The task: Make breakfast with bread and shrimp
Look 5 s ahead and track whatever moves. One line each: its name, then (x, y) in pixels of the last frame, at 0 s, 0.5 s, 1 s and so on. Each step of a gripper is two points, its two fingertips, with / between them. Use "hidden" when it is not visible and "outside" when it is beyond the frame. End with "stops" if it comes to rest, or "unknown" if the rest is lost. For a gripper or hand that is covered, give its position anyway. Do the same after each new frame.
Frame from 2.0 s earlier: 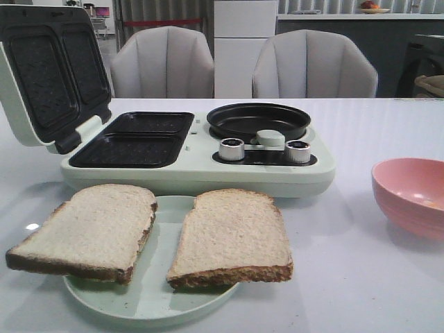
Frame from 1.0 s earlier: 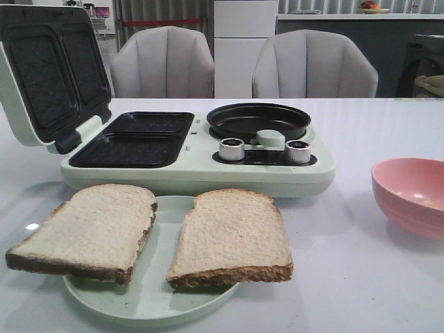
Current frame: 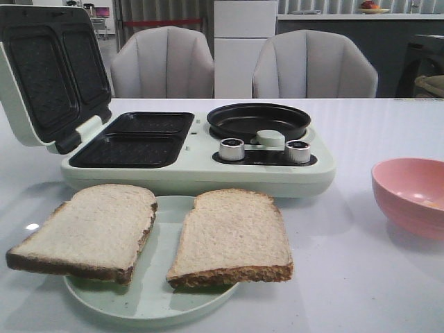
bread slice with dark crust: (86, 232) (86, 232) (86, 232) (86, 232) (86, 232) (86, 232) (86, 232) (90, 181) (87, 114) (83, 47) (140, 66)
robot's left gripper: outside outside outside outside outside (14, 209)/(6, 285) (55, 198)/(47, 266) (42, 196)/(42, 218) outside outside/(6, 28) (105, 36)/(110, 52)

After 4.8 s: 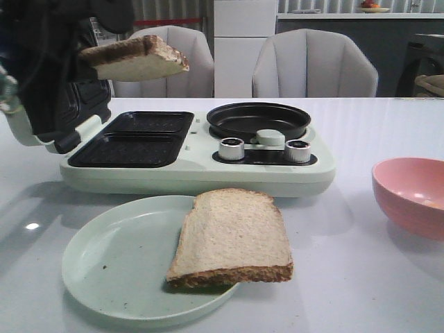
bread slice with dark crust: (132, 59) (153, 78) (147, 94) (146, 108) (146, 117) stops
robot's left gripper: (70, 21)/(76, 40) (118, 47)/(122, 61) (120, 62)/(124, 76) (119, 54)/(128, 89) (98, 31)/(107, 73) outside/(14, 27) outside stops
robot's right gripper: outside outside outside outside outside outside outside outside (353, 179)/(413, 208) (261, 206)/(311, 229) (242, 231)/(286, 250)

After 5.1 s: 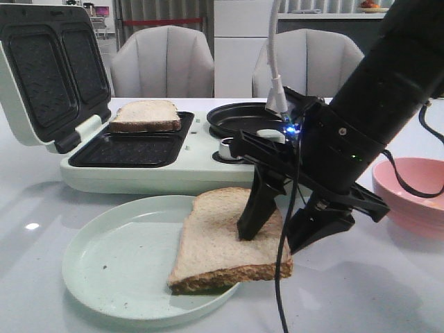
bread slice with golden crust: (231, 239) (237, 226) (197, 71) (146, 103) (117, 129) (119, 138) stops
robot's right gripper: (246, 232)/(282, 247) (250, 203)/(270, 212) (207, 40)/(227, 56) (131, 61)/(148, 73) (124, 106)/(155, 126) (147, 35)/(187, 60) outside outside outside outside outside

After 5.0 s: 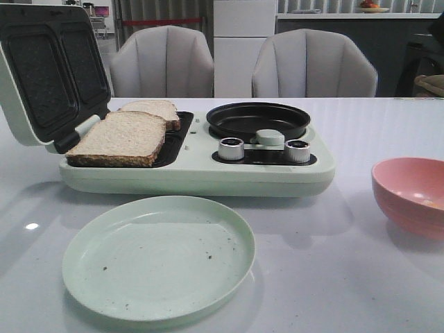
mint green sandwich maker lid: (52, 76) (52, 76) (52, 76) (58, 78) (84, 93) (110, 107) (130, 119) stops
robot's left gripper: outside outside outside (2, 27)/(7, 21) (68, 18)/(73, 12) outside outside outside stops

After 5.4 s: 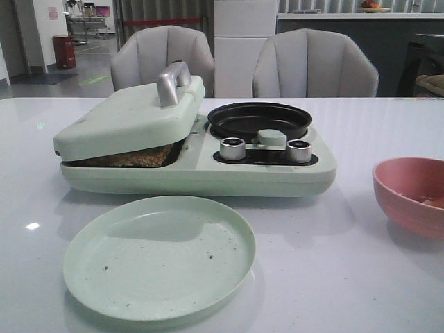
pink bowl: (422, 198) (401, 151) (380, 104) (352, 69) (314, 51) (283, 31) (284, 7) (286, 6) (277, 5) (265, 2) (265, 5)
shrimp: (434, 205) (408, 160) (382, 115) (352, 83) (315, 72) (280, 75) (235, 126) stops
shrimp: hidden hidden hidden (339, 90) (306, 81) (280, 67) (278, 42) (279, 41) (269, 38) (259, 51) (262, 96)
robot's right gripper: outside outside outside (382, 4)/outside outside outside outside outside outside outside outside

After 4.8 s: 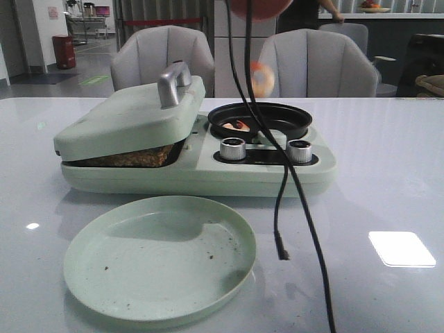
pink bowl: (259, 0) (273, 13) (366, 38) (428, 111) (435, 162) (432, 183) (433, 195) (440, 198) stops
shrimp: (261, 79) (264, 124) (264, 133) stops

